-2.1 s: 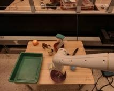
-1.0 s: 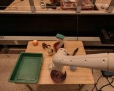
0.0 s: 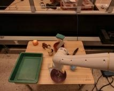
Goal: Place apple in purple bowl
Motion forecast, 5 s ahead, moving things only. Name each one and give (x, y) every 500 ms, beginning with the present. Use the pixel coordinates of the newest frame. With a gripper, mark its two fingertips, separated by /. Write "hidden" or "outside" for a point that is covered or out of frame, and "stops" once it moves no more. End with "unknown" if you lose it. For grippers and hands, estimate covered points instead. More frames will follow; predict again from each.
robot's right gripper: (62, 72)/(49, 68) (60, 61)/(48, 57) (57, 50)/(46, 46) (51, 46)/(40, 42) (46, 46)/(35, 43) (46, 46)/(35, 43) (43, 42)/(33, 41) (44, 40)/(33, 38) (44, 41)/(34, 39) (43, 41)/(33, 39) (42, 40)/(32, 38)

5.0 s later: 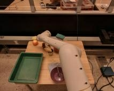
robot's right gripper: (42, 40)/(32, 38) (41, 39)/(31, 37) (40, 38)/(31, 36) (40, 38)/(30, 37) (40, 39)/(30, 38) (40, 40)/(30, 39) (40, 40)/(30, 39) (40, 40)/(30, 40) (39, 41)/(30, 40) (39, 41)/(30, 41) (39, 41)/(30, 41)

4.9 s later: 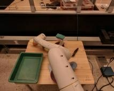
robot's right gripper: (39, 41)/(30, 41) (39, 41)/(29, 42) (39, 41)/(30, 42) (39, 41)/(30, 42) (39, 41)/(30, 42) (39, 41)/(30, 42) (39, 41)/(30, 42) (39, 41)/(30, 42) (38, 41)/(31, 42) (35, 41)/(34, 42) (35, 41)/(34, 41)

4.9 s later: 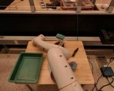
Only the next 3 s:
red-orange apple: (35, 43) (35, 43) (35, 42) (34, 39) (33, 40) (36, 45) (39, 47)
robot's right gripper: (35, 41)/(34, 41) (35, 41)/(34, 41) (35, 41)/(34, 41) (34, 38)/(33, 38) (33, 38)/(33, 38) (36, 43)/(36, 43) (39, 46)/(39, 45)

